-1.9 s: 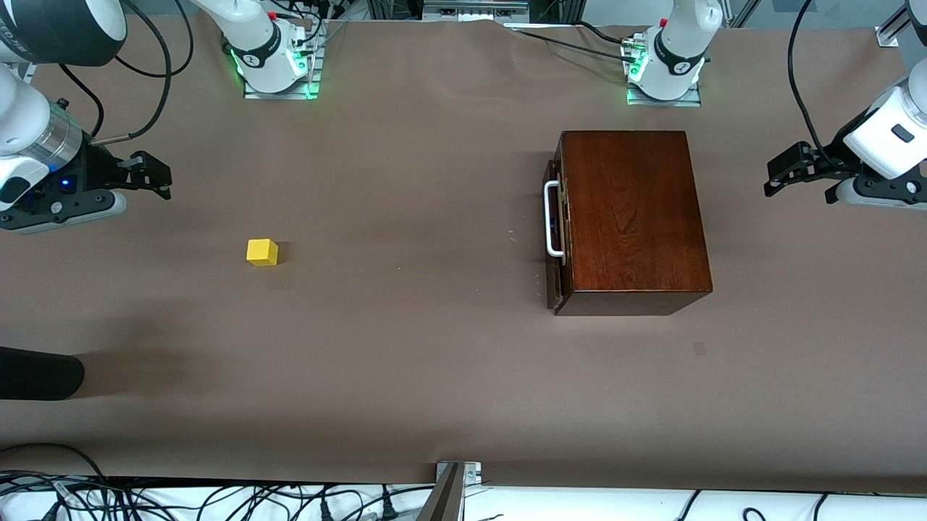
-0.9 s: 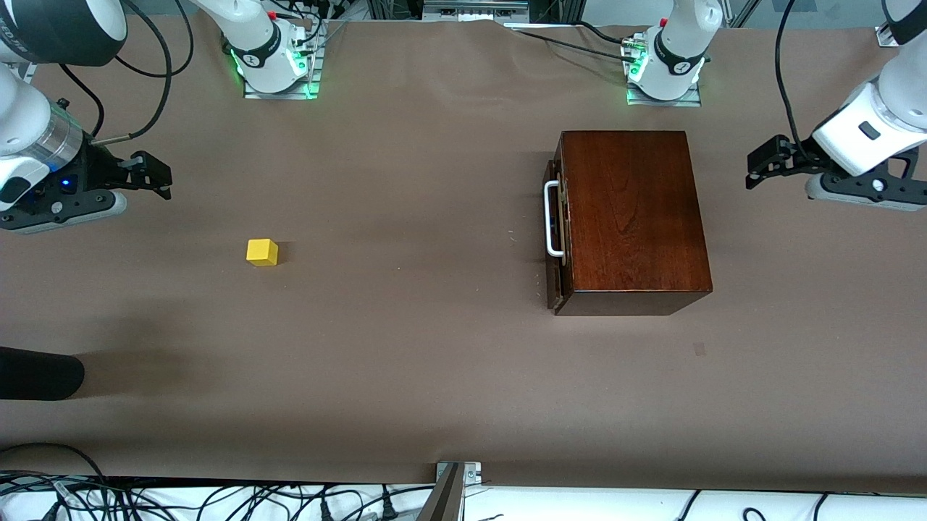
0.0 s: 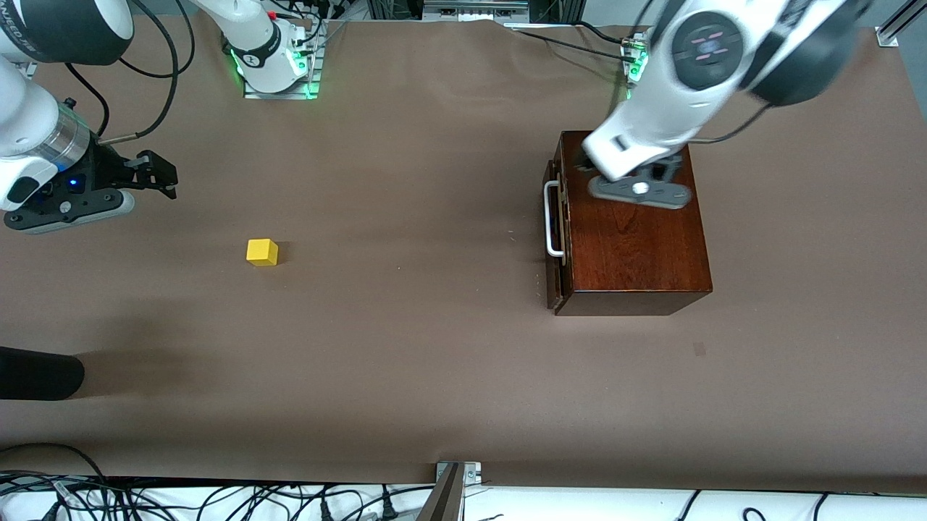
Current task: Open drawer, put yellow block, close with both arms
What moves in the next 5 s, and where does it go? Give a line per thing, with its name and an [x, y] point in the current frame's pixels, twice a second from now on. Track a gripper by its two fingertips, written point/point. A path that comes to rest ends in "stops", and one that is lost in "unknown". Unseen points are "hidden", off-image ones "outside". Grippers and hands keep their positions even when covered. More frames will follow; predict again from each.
wooden drawer with white handle: [614, 220] [614, 220] [614, 220] [614, 220] [614, 220] [607, 220] [596, 220] [584, 220] [573, 220] stops
robot's left gripper: [591, 168]/[643, 176] [516, 176]/[562, 176] [513, 194]/[555, 194] [513, 206]/[553, 206] [510, 215]/[549, 214] [501, 218]/[540, 215] [470, 220]/[509, 215] [462, 220]/[501, 215] [463, 220]/[503, 215] [475, 209]/[518, 206] [563, 212]/[616, 212]
robot's right gripper: [103, 200]/[164, 188] [103, 199]/[164, 188] [102, 199]/[163, 188] [103, 200]/[163, 189] [102, 200]/[163, 189] [103, 201]/[163, 189] [105, 201]/[165, 189] [126, 200]/[182, 187] [149, 196]/[200, 183] [188, 220]/[232, 210] [211, 249]/[251, 241]

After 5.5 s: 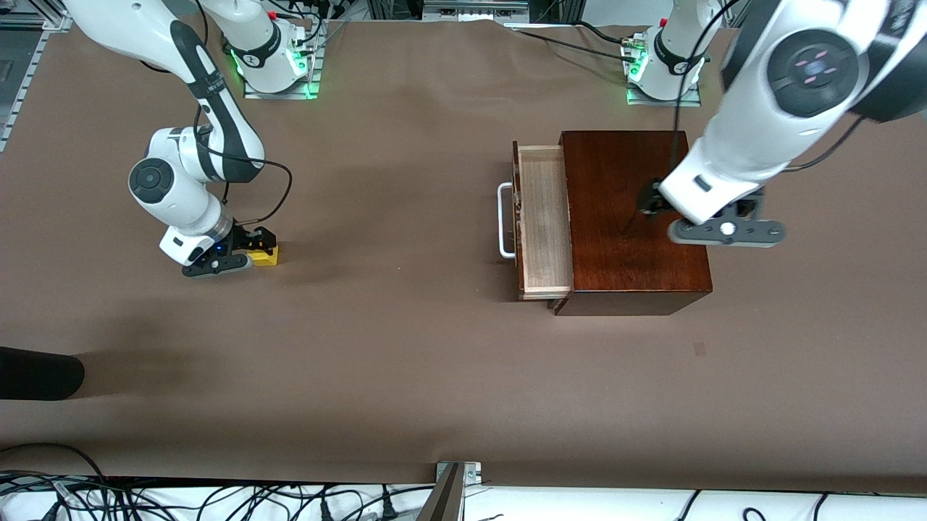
yellow block: [262, 252] [262, 255] [272, 260] [329, 237] [428, 197] [518, 164] [534, 174] [536, 182] [537, 189] stops
robot's left gripper: [654, 210]/[713, 213] [730, 208]/[788, 218] [748, 204]/[806, 212] [750, 203]/[808, 211] stops
robot's right gripper: [224, 258]/[262, 252] [234, 255]/[264, 251] [251, 261]/[274, 256] [307, 238]/[331, 224] [420, 197]/[439, 176] [516, 175]/[522, 154] [536, 187]/[536, 166] [538, 197]/[537, 177] [535, 201]/[534, 181] [534, 209]/[533, 189] [532, 217]/[534, 181]

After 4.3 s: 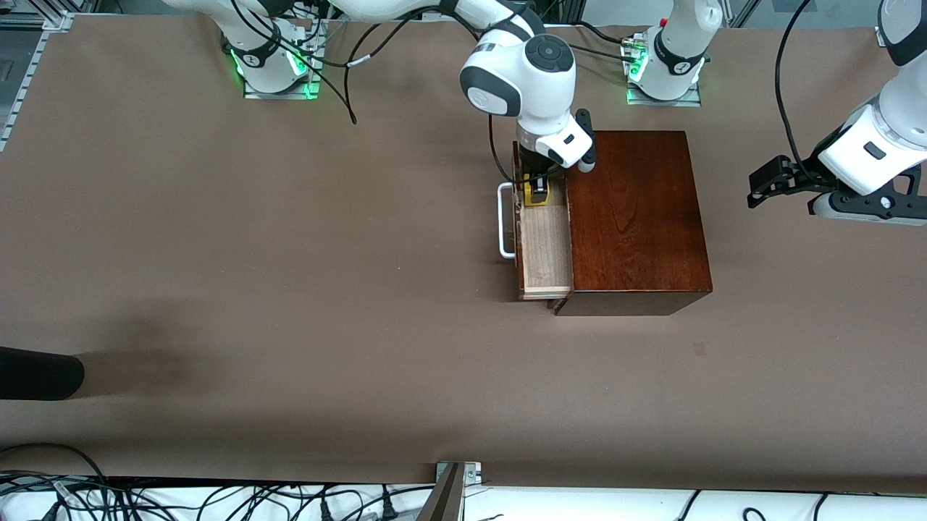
wooden drawer with white handle: [571, 220] [571, 220] [571, 220] [571, 220] [571, 220] [571, 220] [571, 220] [571, 220] [597, 220] [612, 220] [614, 220]
robot's left gripper: [754, 200]/[812, 206] [754, 200]/[812, 206] [753, 190]/[811, 202] [733, 161]/[779, 198] [626, 129]/[648, 176] [524, 155]/[532, 202] [491, 182]/[487, 225] [499, 191]/[495, 231] [528, 191]/[525, 231] [540, 191]/[538, 231] [545, 193]/[544, 234]
robot's right gripper: [534, 205]/[532, 185] [534, 216]/[533, 185] [496, 217]/[507, 177] [306, 242]/[347, 194] [120, 186]/[181, 152] [86, 166]/[149, 149] [73, 162]/[139, 149] stops

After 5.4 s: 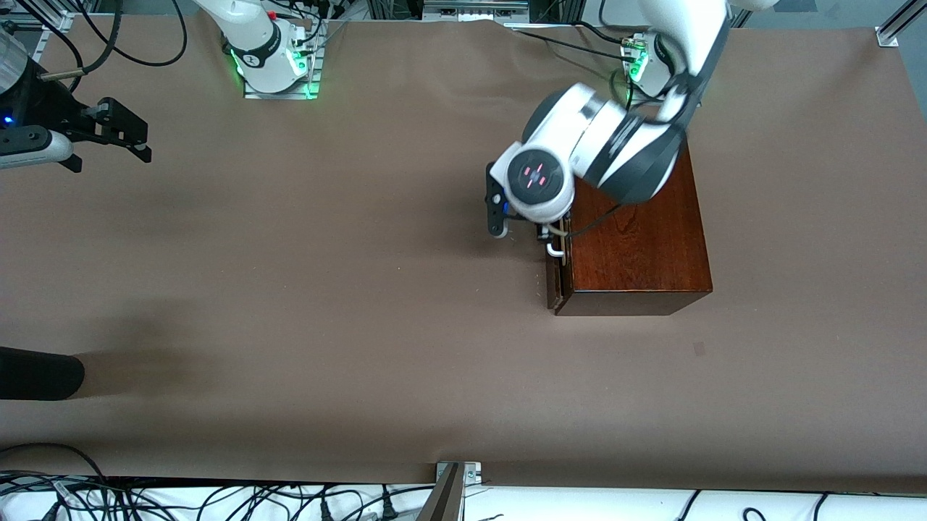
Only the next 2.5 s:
robot's left gripper: [545, 186]/[546, 230] [626, 196]/[644, 245] [715, 238]/[750, 287] [757, 253]/[814, 288] [787, 250]/[850, 266] [770, 209]/[829, 219]

